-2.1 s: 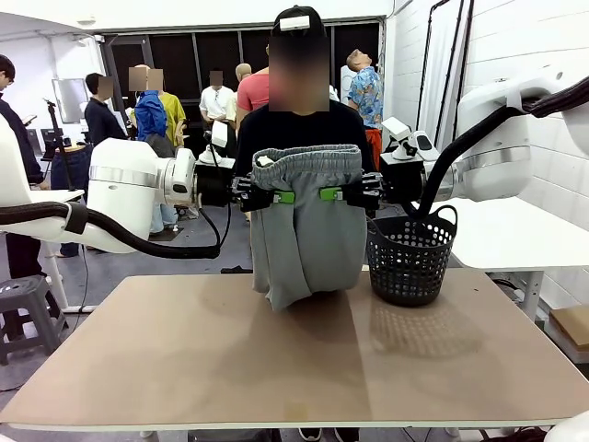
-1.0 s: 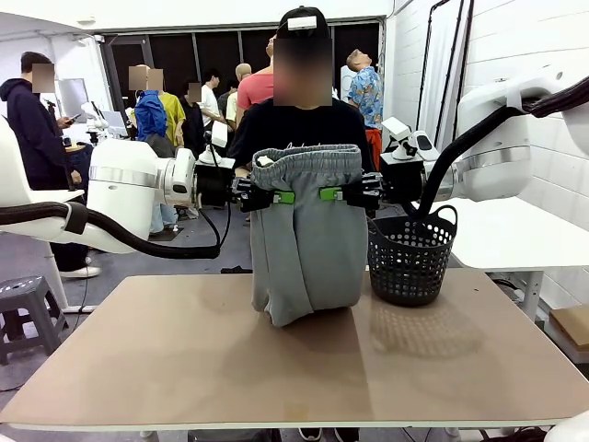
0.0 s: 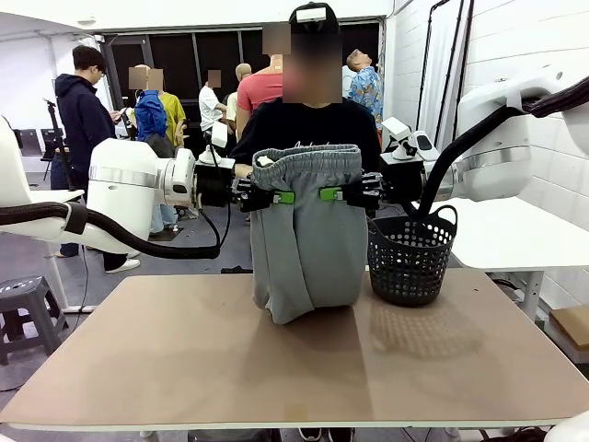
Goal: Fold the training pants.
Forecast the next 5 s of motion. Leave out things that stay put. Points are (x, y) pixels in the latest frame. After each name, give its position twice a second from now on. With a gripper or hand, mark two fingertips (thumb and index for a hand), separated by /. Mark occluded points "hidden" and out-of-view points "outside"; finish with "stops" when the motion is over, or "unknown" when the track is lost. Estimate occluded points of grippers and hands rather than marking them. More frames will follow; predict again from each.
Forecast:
gray training pants: (307, 230) (308, 232) (308, 233) (309, 233) (309, 238) (309, 241) stops
hand on the left: outside outside (271, 172)/(267, 178) (278, 147)/(271, 156) (269, 139)/(264, 148) (268, 141)/(261, 150) (274, 138)/(262, 141) (282, 139)/(269, 138) (293, 154)/(297, 157) (301, 163)/(313, 171) (306, 162)/(311, 175)
hand on the right: outside outside (350, 171)/(355, 177) (344, 146)/(348, 155) (331, 138)/(335, 146) (328, 140)/(325, 143) (324, 151)/(320, 163) (320, 159)/(317, 178) (321, 154)/(319, 173) (329, 138)/(327, 146) (345, 106)/(345, 87)

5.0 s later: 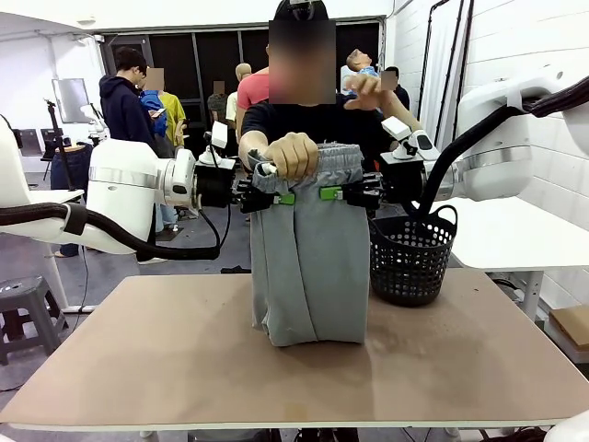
hand on the right: (345, 106)/(345, 87) (369, 221)/(375, 231) outside (368, 222)/(374, 232) outside outside outside outside outside outside outside
robot's left gripper: (295, 198)/(295, 197) (295, 198)/(295, 197) (295, 198)/(295, 197) (295, 198)/(295, 197) (295, 199)/(295, 197) (292, 208)/(292, 196) (286, 211)/(288, 192) (286, 210)/(287, 190) (280, 211)/(280, 190) (271, 214)/(271, 194) (263, 215)/(261, 194)
robot's right gripper: (319, 193)/(320, 194) (319, 193)/(320, 195) (319, 193)/(320, 195) (319, 194)/(320, 195) (319, 193)/(320, 196) (320, 189)/(326, 200) (324, 186)/(332, 202) (325, 188)/(333, 204) (334, 189)/(339, 204) (343, 191)/(347, 206) (353, 191)/(354, 207)

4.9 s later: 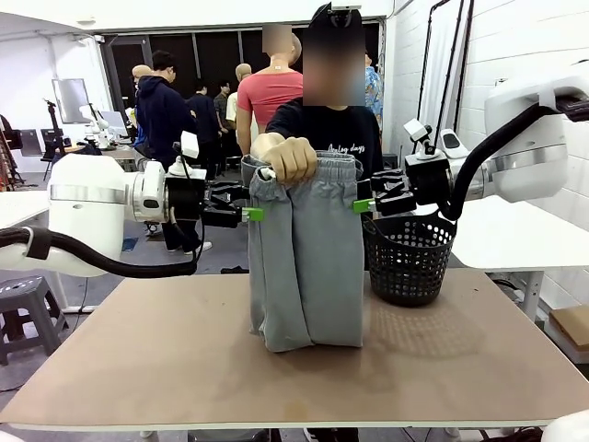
hand on the left: (306, 165)/(310, 178) (309, 165)/(313, 178) (312, 167)/(316, 180) (314, 167)/(317, 180) stops
robot's left gripper: (264, 215)/(262, 194) (263, 215)/(260, 195) (254, 217)/(250, 197) (249, 216)/(244, 196) (254, 218)/(250, 197) (262, 212)/(259, 192) (268, 212)/(266, 191) (268, 227)/(270, 207) (267, 228)/(271, 208) (280, 222)/(282, 202) (292, 221)/(293, 202)
robot's right gripper: (351, 191)/(353, 207) (354, 190)/(352, 206) (347, 195)/(348, 210) (348, 196)/(349, 211) (345, 196)/(351, 209) (346, 194)/(356, 206) (339, 205)/(347, 217) (337, 213)/(345, 225) (336, 214)/(343, 227) (332, 213)/(339, 226) (328, 211)/(335, 226)

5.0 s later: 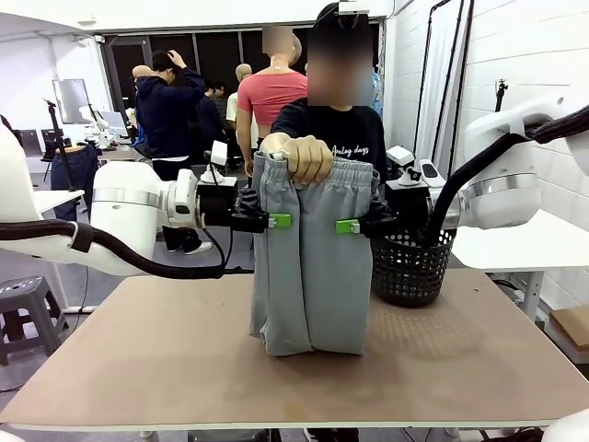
hand on the left: (318, 166)/(320, 180) (319, 164)/(321, 178) (318, 159)/(318, 173) (318, 160)/(319, 174) (318, 163)/(321, 178) (318, 164)/(325, 180) (302, 176)/(304, 189) (286, 187)/(283, 198) outside outside outside
robot's left gripper: (292, 221)/(293, 202) (303, 219)/(302, 200) (309, 211)/(308, 198) (311, 207)/(311, 202) (310, 208)/(310, 206) stops
robot's right gripper: (328, 211)/(335, 226) (324, 206)/(330, 220) (322, 199)/(325, 208) (322, 201)/(323, 203) (321, 206)/(322, 207) stops

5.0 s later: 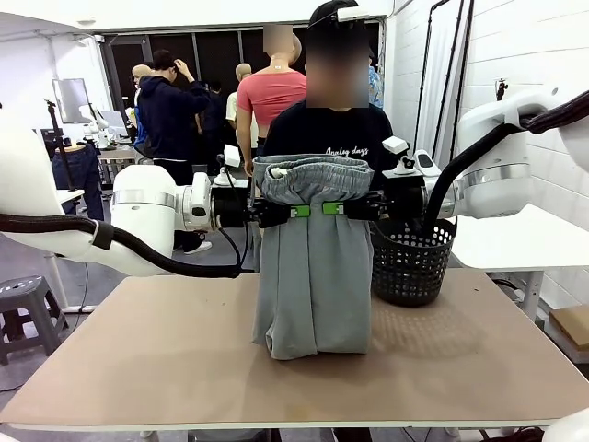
gray training pants: (312, 256) (312, 256) (312, 256) (312, 256) (312, 256) (310, 260) (308, 263) (306, 247) (301, 218) (299, 216) (296, 215)
black perforated basket: (410, 257) (410, 257) (410, 257) (407, 250) (397, 234) (424, 217) (451, 200) (474, 207) stops
hand on the left: outside outside outside outside outside outside (377, 251)/(372, 263) (378, 257)/(365, 264) (374, 274)/(367, 284) outside outside
hand on the right: outside outside outside outside outside outside outside (444, 187)/(449, 198) (439, 186)/(442, 198) (419, 202)/(417, 211) outside
robot's left gripper: (311, 210)/(310, 209) (311, 210)/(310, 209) (311, 210)/(310, 209) (311, 210)/(310, 209) (311, 210)/(310, 209) (309, 214)/(309, 213) (305, 222)/(304, 220) (307, 192)/(306, 191) (298, 148)/(297, 147) (300, 155)/(300, 155) (291, 161)/(290, 160)
robot's right gripper: (322, 208)/(322, 209) (322, 208)/(322, 209) (322, 208)/(322, 209) (322, 208)/(322, 209) (322, 208)/(322, 209) (320, 212)/(320, 213) (317, 218)/(317, 219) (311, 190)/(311, 190) (302, 148)/(303, 148) (305, 154)/(305, 154) (301, 159)/(301, 159)

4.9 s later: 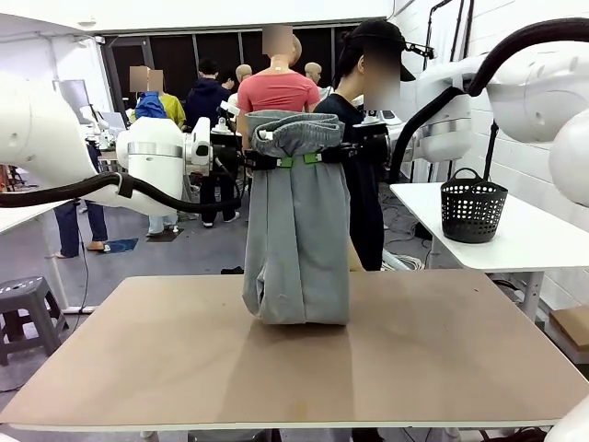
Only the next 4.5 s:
gray training pants: (297, 218) (290, 200) (291, 219) (291, 238) (294, 258) (294, 258) (294, 278) (294, 301) stops
robot's left gripper: (293, 161)/(292, 161) (289, 148)/(288, 148) (289, 170)/(288, 169) (286, 189)/(285, 189) (285, 223)/(285, 223) (287, 225)/(286, 226) (286, 256)/(286, 257) (287, 283)/(286, 285) stops
robot's right gripper: (303, 158)/(303, 159) (296, 148)/(296, 149) (297, 172)/(297, 172) (297, 191)/(298, 190) (302, 225)/(302, 224) (301, 226)/(301, 225) (301, 253)/(301, 252) (303, 282)/(304, 280) (299, 278)/(299, 276) (297, 280)/(297, 278)

